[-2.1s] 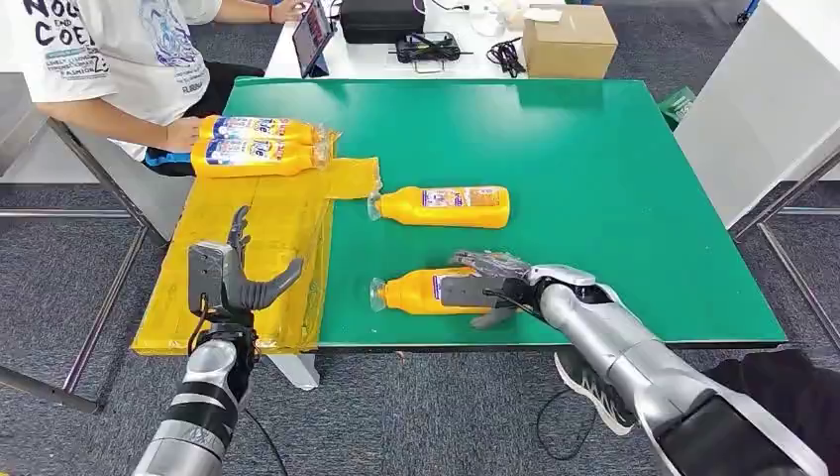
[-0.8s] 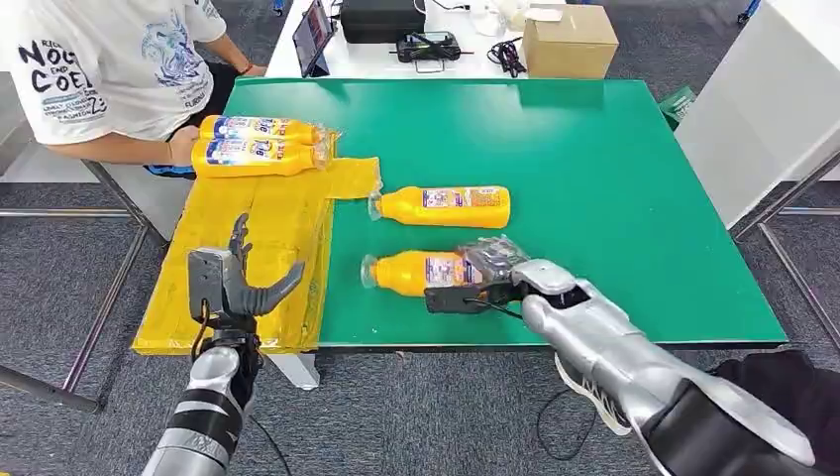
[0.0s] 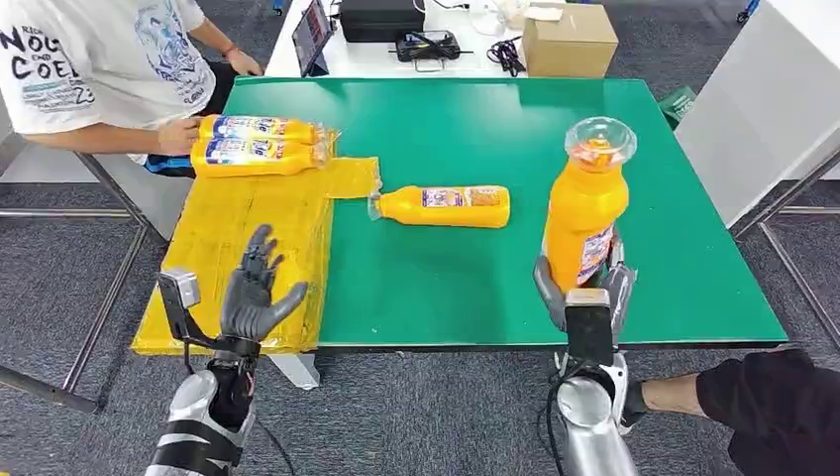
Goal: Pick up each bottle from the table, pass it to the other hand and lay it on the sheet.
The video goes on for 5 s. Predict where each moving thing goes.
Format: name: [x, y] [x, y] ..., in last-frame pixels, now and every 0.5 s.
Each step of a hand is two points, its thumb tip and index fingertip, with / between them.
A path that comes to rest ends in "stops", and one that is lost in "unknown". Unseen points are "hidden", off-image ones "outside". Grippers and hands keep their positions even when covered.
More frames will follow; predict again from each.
orange detergent bottle: [584, 213] [471, 255] [377, 293] [339, 315] [339, 323] [340, 329] [339, 330] [332, 324] [287, 278] [224, 210] [207, 187]
orange detergent bottle: [441, 206] [441, 206] [454, 236] [469, 287] [461, 298] stops
left robot hand: [304, 285]/[266, 226] [327, 312]/[303, 234] [343, 332]/[331, 242] [347, 342]/[344, 250] [346, 352]/[350, 258] [349, 353]/[352, 279] [348, 351]/[353, 285] [338, 335]/[338, 274] [286, 277]/[272, 229] [222, 207]/[186, 181] [225, 205]/[200, 159]
right robot hand: [539, 263]/[616, 237] [453, 308]/[507, 267] [386, 347]/[419, 293] [360, 367]/[383, 306] [353, 374]/[378, 311] [350, 379]/[378, 319] [349, 381]/[379, 323] [348, 369]/[379, 289] [386, 333]/[392, 253] [451, 319]/[437, 225] [478, 302]/[488, 192]
human hand on the left: [202, 118]/[202, 130] [335, 162]/[332, 179] [425, 215]/[419, 239] [437, 265]/[430, 287] [426, 191]/[428, 208] [225, 44]/[247, 51] [196, 103]/[199, 115] [201, 127]/[198, 141] stops
human hand on the right: [256, 63]/[261, 72] [267, 60]/[271, 70] [274, 58]/[277, 68] [274, 58]/[278, 68] [274, 58]/[278, 68] [274, 58]/[278, 68] [274, 58]/[278, 69] [253, 69]/[272, 71] [237, 72]/[265, 72] [235, 75]/[260, 71] [236, 76]/[255, 72]

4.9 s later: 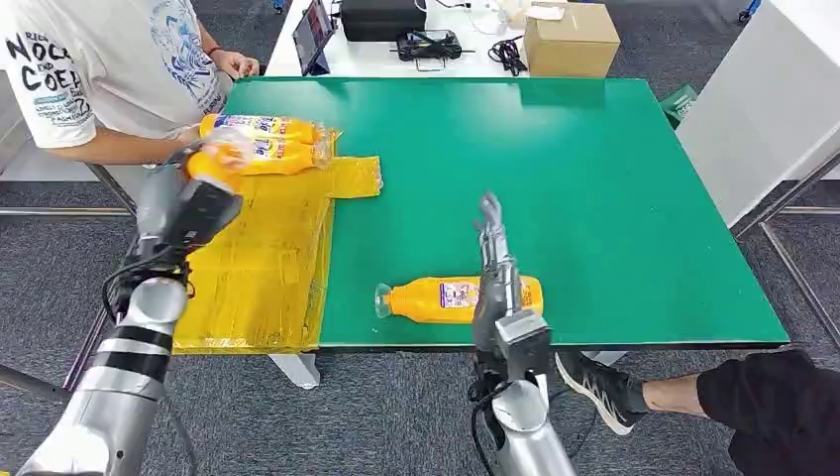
orange detergent bottle: [201, 181] [234, 211] [242, 232] [239, 255] [241, 272] [244, 281] [244, 281] [244, 282] [242, 230] [248, 189] [253, 185]
left robot hand: [217, 200]/[185, 151] [261, 227]/[261, 188] [275, 249]/[287, 213] [276, 272]/[288, 237] [288, 293]/[299, 247] [303, 309]/[311, 245] [302, 266]/[294, 211] [296, 231]/[277, 181] [255, 208]/[226, 167] [222, 234]/[176, 199] [230, 264]/[171, 225]
right robot hand: [479, 305]/[488, 196] [475, 292]/[487, 177] [468, 290]/[473, 173] [454, 294]/[446, 180] [441, 296]/[425, 186] [432, 297]/[409, 188] [428, 299]/[407, 193] [426, 300]/[407, 197] [423, 293]/[411, 198] [447, 281]/[453, 214] [470, 286]/[483, 232]
human hand on the left: [199, 128]/[197, 142] [199, 128]/[196, 143] [198, 128]/[196, 143] [199, 128]/[196, 142] [199, 132]/[196, 148] [198, 139]/[196, 159] [186, 119]/[185, 135] [200, 190]/[195, 215] [203, 197]/[197, 224] [191, 162]/[188, 183] [194, 149]/[191, 168]

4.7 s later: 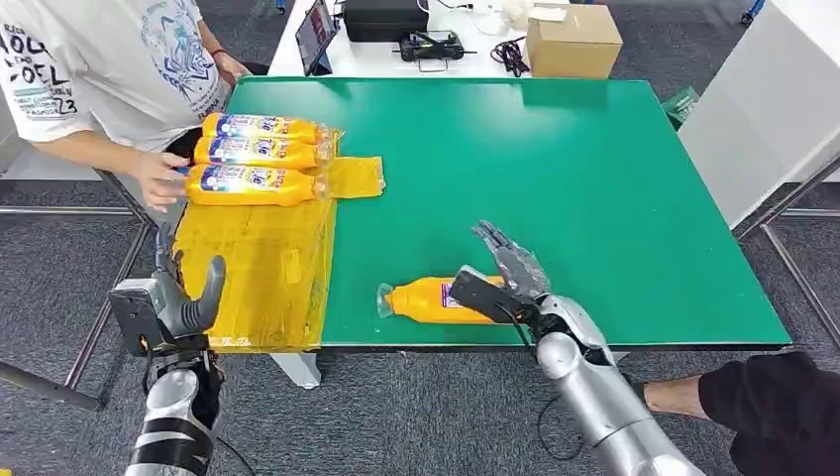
orange detergent bottle: [461, 298] [461, 298] [460, 297] [459, 294] [460, 292] [461, 290] [466, 264] [472, 222] [461, 218] [437, 238] [409, 261]
left robot hand: [218, 259]/[165, 225] [238, 267]/[174, 226] [255, 270]/[186, 224] [264, 267]/[196, 222] [267, 269]/[199, 224] [267, 269]/[201, 225] [270, 274]/[205, 229] [274, 280]/[211, 236] [288, 290]/[239, 238] [310, 301]/[284, 236] [329, 313]/[319, 238]
right robot hand: [465, 276]/[479, 225] [473, 293]/[486, 236] [475, 311]/[480, 245] [474, 323]/[467, 250] [483, 323]/[473, 255] [494, 318]/[480, 259] [494, 302]/[494, 246] [487, 279]/[511, 221] [472, 282]/[505, 224] [452, 303]/[483, 243] [428, 324]/[456, 263]
human hand on the left: [189, 162]/[186, 180] [197, 141]/[194, 160] [201, 127]/[197, 146] stops
human hand on the right: [234, 84]/[251, 78] outside outside outside outside [221, 3]/[232, 1] [239, 13]/[249, 16] [269, 30]/[278, 40] [279, 32]/[287, 45] [275, 25]/[284, 37] [272, 18]/[281, 30]

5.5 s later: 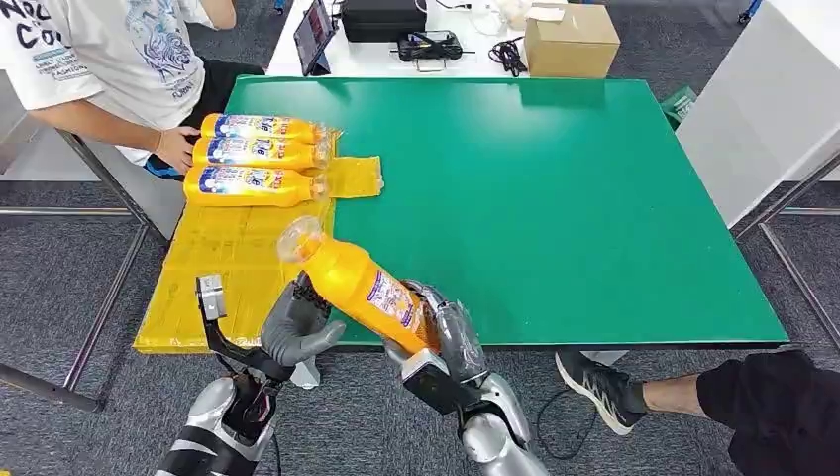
orange detergent bottle: [365, 291] [351, 303] [338, 315] [328, 322] [324, 314] [305, 279] [239, 222] [221, 201] [230, 216] [239, 246] [240, 261]
left robot hand: [341, 326]/[319, 256] [342, 330]/[328, 254] [343, 333]/[336, 251] [343, 334]/[345, 260] [343, 322]/[338, 268] [321, 281]/[310, 229] [270, 219]/[227, 191] [244, 214]/[237, 166] [256, 237]/[272, 186] [273, 263]/[288, 225] [277, 278]/[291, 242]
right robot hand: [390, 347]/[408, 283] [377, 359]/[392, 295] [365, 371]/[376, 307] [354, 379]/[366, 316] [345, 371]/[361, 307] [340, 351]/[369, 263] [415, 296]/[445, 204] [472, 286]/[502, 170] [489, 286]/[516, 161] [484, 286]/[509, 164] [479, 287]/[501, 168]

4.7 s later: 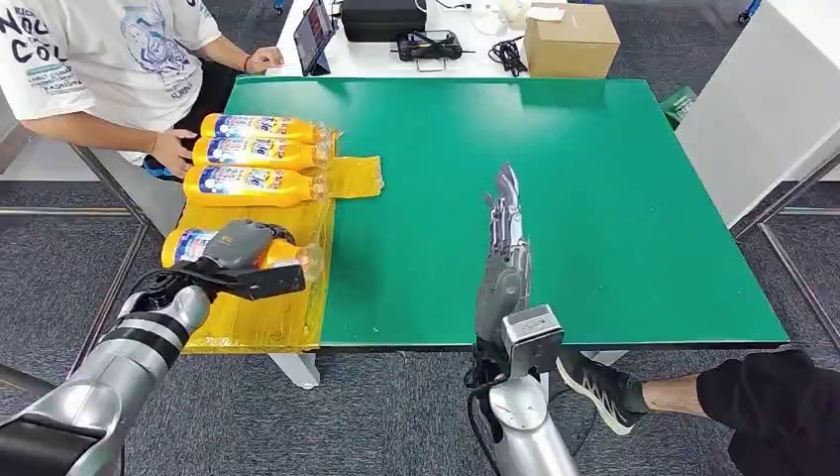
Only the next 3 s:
orange detergent bottle: [240, 256] [240, 264] [244, 276] [255, 291] stops
left robot hand: [276, 272]/[290, 237] [278, 283]/[291, 246] [284, 295]/[298, 258] [302, 321]/[314, 251] [311, 305]/[319, 247] [268, 282]/[250, 209] [225, 259]/[181, 172]
right robot hand: [482, 287]/[507, 166] [478, 287]/[497, 170] [469, 288]/[483, 172] [459, 291]/[469, 172] [457, 289]/[465, 174] [455, 299]/[465, 185] [453, 308]/[466, 197]
human hand on the left: [197, 134]/[193, 154] [197, 134]/[193, 154] [214, 43]/[223, 58] [287, 29]/[311, 53] [299, 37]/[319, 58] [307, 41]/[323, 56] [316, 46]/[327, 55]

